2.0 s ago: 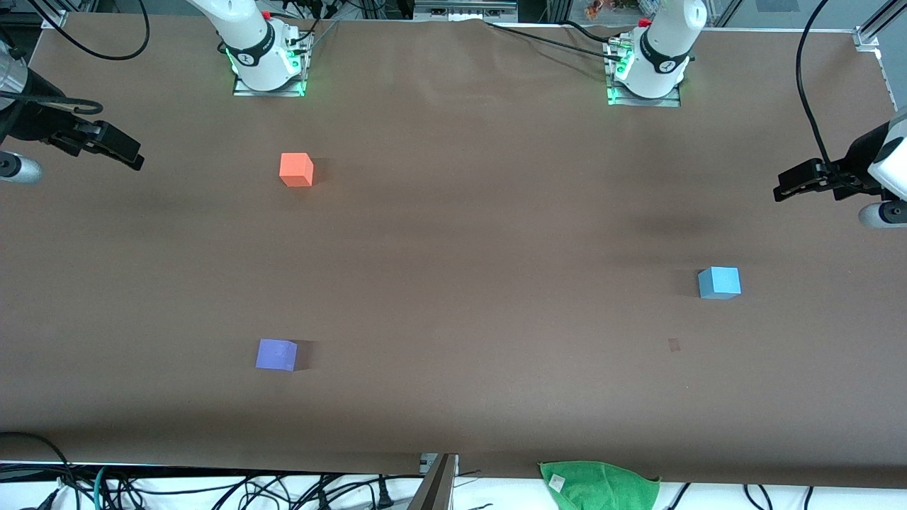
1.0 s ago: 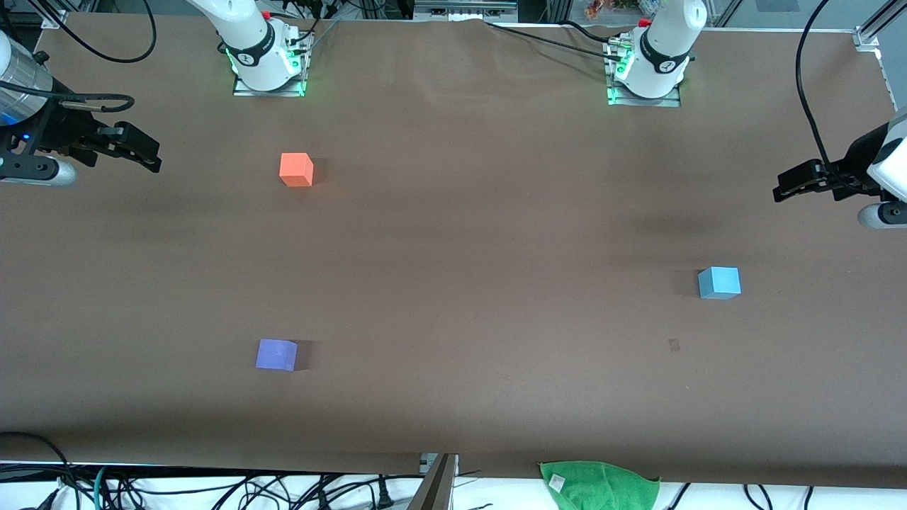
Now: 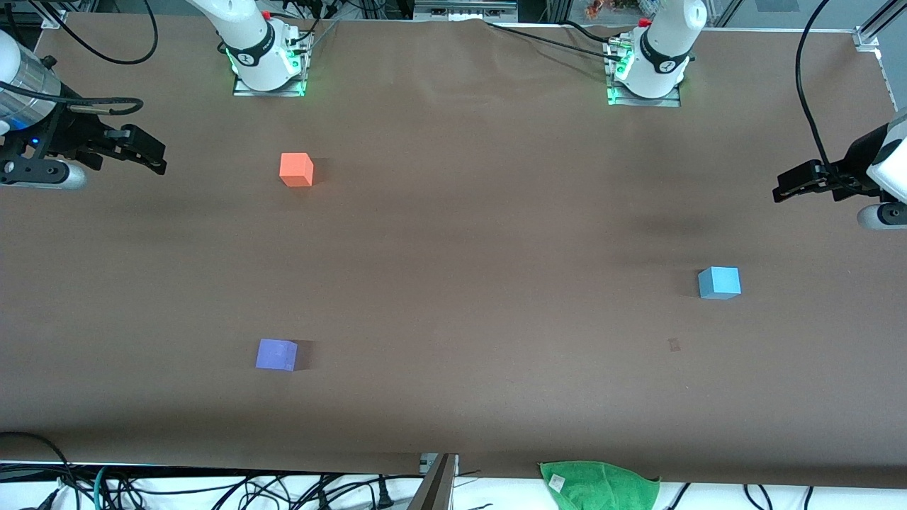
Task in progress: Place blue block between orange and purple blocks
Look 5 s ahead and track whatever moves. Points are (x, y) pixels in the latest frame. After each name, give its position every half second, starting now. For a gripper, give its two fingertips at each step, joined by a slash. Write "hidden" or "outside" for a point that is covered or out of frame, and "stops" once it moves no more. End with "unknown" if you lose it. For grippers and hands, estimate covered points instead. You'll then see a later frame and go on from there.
light blue block: (720, 282) (720, 282) (720, 282) (720, 282) (720, 282) (720, 282) (720, 282) (720, 282) (709, 288) (604, 279) hidden
robot's left gripper: (777, 196)/(832, 194) (777, 196)/(832, 194) (778, 206)/(830, 203) (746, 263)/(791, 263) (729, 294)/(770, 295) (720, 291)/(757, 293) (709, 287)/(745, 289) (708, 284)/(737, 285) (704, 289)/(726, 291) (598, 279)/(621, 280) (485, 261)/(510, 260)
robot's right gripper: (103, 165)/(161, 169) (103, 166)/(161, 170) (103, 166)/(161, 170) (104, 166)/(162, 170) (104, 166)/(162, 170) (106, 169)/(164, 173) (108, 178)/(165, 182) (88, 186)/(145, 192) (89, 188)/(146, 194) stops

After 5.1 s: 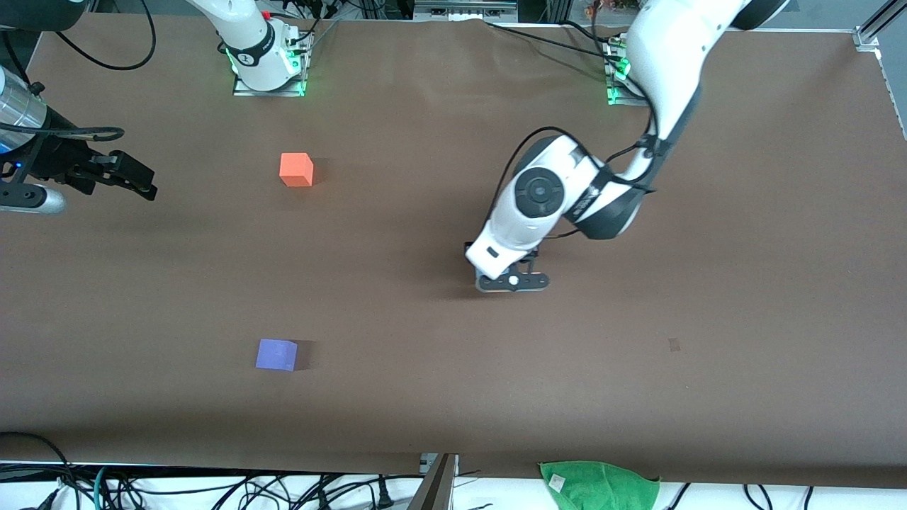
robot's left gripper: (479, 261)/(503, 261) (438, 260)/(461, 260) (429, 260)/(454, 260) (437, 275)/(478, 271) (515, 298)/(560, 291) (648, 303)/(699, 303) (739, 264)/(796, 262) (768, 207)/(826, 203) (757, 180)/(812, 177) (767, 181)/(823, 178) (774, 182)/(831, 179)

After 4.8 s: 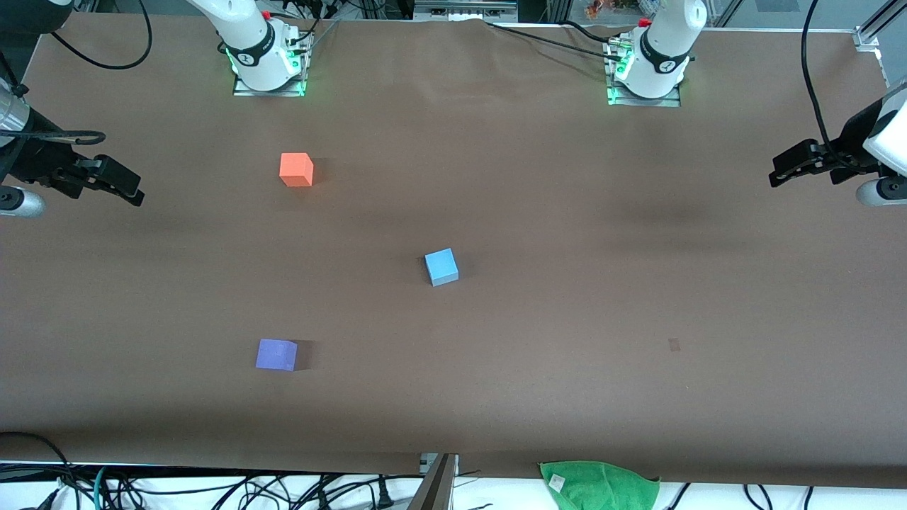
robot's right gripper: (82, 193)/(138, 200) (81, 193)/(137, 200) (61, 190)/(116, 199) (56, 194)/(112, 204) (46, 195)/(102, 206) (51, 195)/(107, 205) (70, 197)/(125, 204) (106, 201)/(161, 205) stops

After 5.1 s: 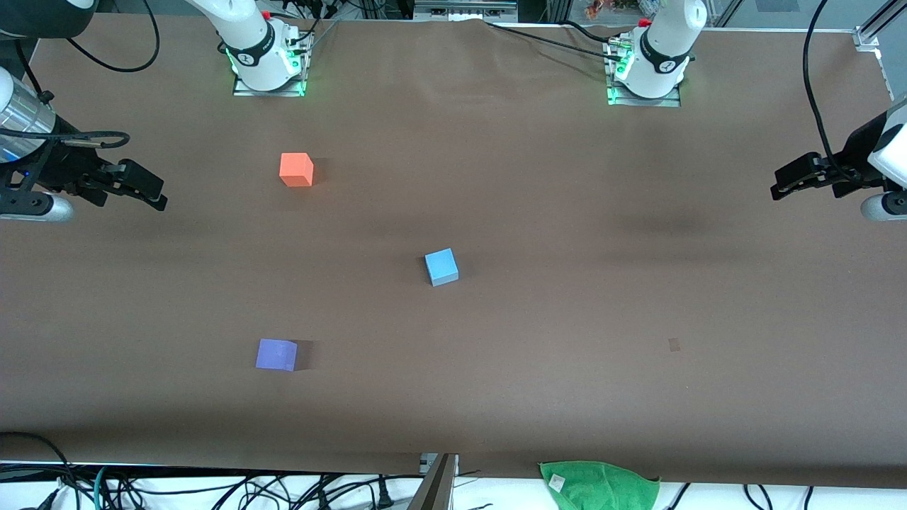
robot's right gripper: (107, 201)/(161, 205) (113, 200)/(168, 203) (98, 186)/(155, 191) (113, 167)/(169, 170) (113, 165)/(169, 168) (110, 167)/(167, 171) (116, 174)/(172, 177) (211, 208)/(263, 203) (384, 251)/(427, 242) (430, 256)/(468, 245) (423, 270)/(459, 258)

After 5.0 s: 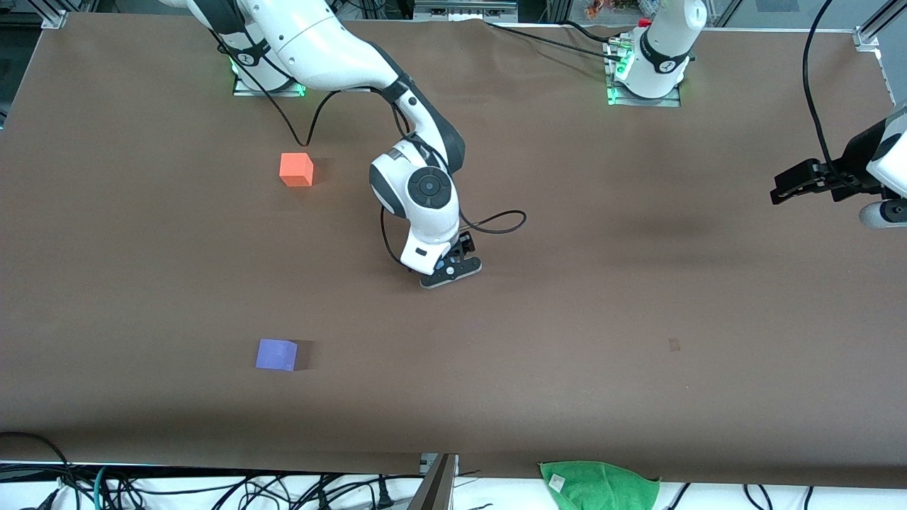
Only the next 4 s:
light blue block: hidden hidden (360, 287) (276, 262) (277, 257) (292, 259) stops
robot's right gripper: (423, 270)/(459, 258) (427, 275)/(452, 267) (340, 298)/(365, 292) (257, 262)/(282, 261) (265, 257)/(288, 258) (276, 261)/(304, 262) (260, 261)/(299, 262) (193, 210)/(243, 212) (144, 177)/(198, 175)

